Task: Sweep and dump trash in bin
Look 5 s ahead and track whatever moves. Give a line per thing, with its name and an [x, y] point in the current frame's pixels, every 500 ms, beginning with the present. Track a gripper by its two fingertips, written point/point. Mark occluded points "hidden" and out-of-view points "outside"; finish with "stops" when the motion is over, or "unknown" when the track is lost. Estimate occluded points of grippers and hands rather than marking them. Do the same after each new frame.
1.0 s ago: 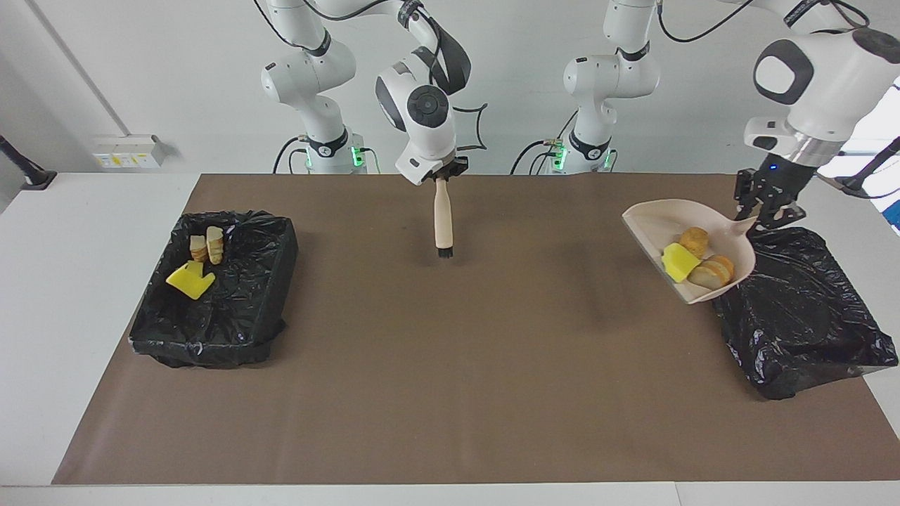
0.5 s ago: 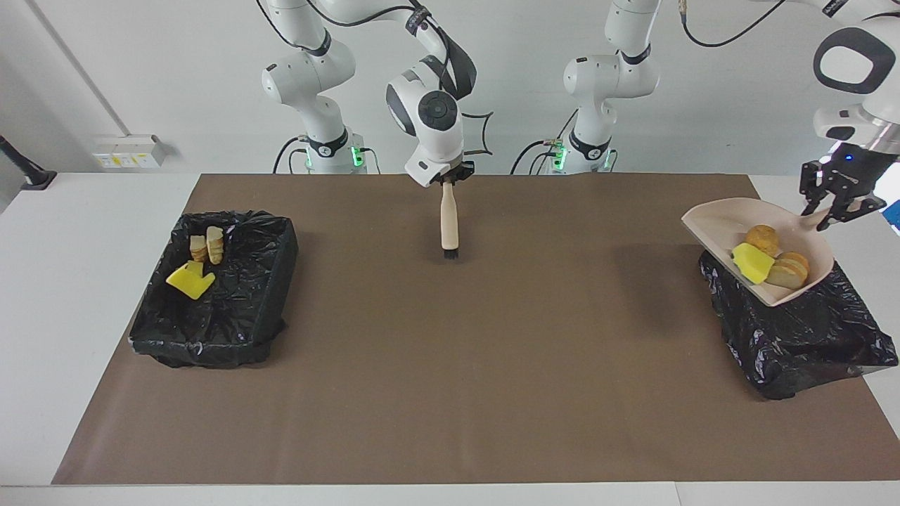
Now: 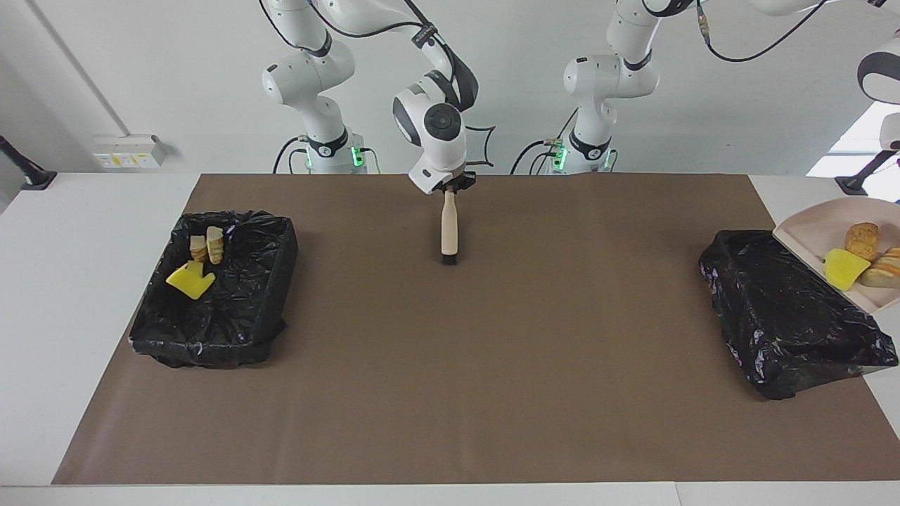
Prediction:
beige dustpan: [848, 250] [859, 259] [867, 264] [869, 267] [776, 289] [660, 318] [564, 340] [498, 347] [473, 357] [464, 361] [464, 361]
yellow sponge piece: [845, 267] [807, 279] [804, 286] [804, 287] hidden [804, 287] stops
golden bread roll: [862, 242] [787, 273] [757, 285] [754, 287] hidden [754, 287] stops
striped croissant: [885, 268] [837, 290] [806, 330] [800, 338] stops
robot's left gripper: outside outside outside outside [821, 247]/[835, 259] [665, 276]/[679, 285] [532, 290]/[545, 294] [467, 306]/[481, 307] [457, 312]/[478, 313] [471, 302]/[514, 303] [582, 251]/[631, 252]
robot's right gripper: [445, 191]/[454, 191] [447, 193]/[457, 193] [439, 197]/[472, 196] [417, 197]/[453, 197] [326, 190]/[370, 190] [212, 189]/[261, 191] stops

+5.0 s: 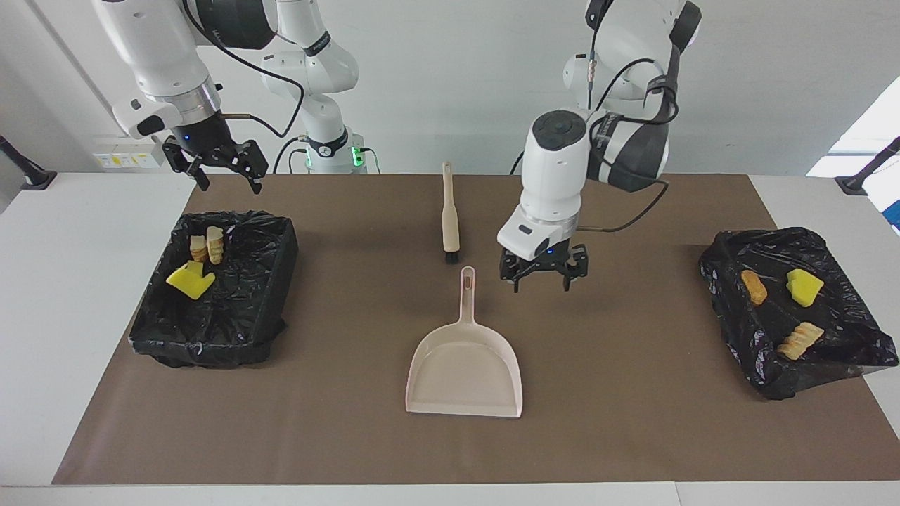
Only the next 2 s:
robot's left gripper: [577, 254]/[626, 255] [671, 167]/[722, 171] [685, 147]/[737, 152] stops

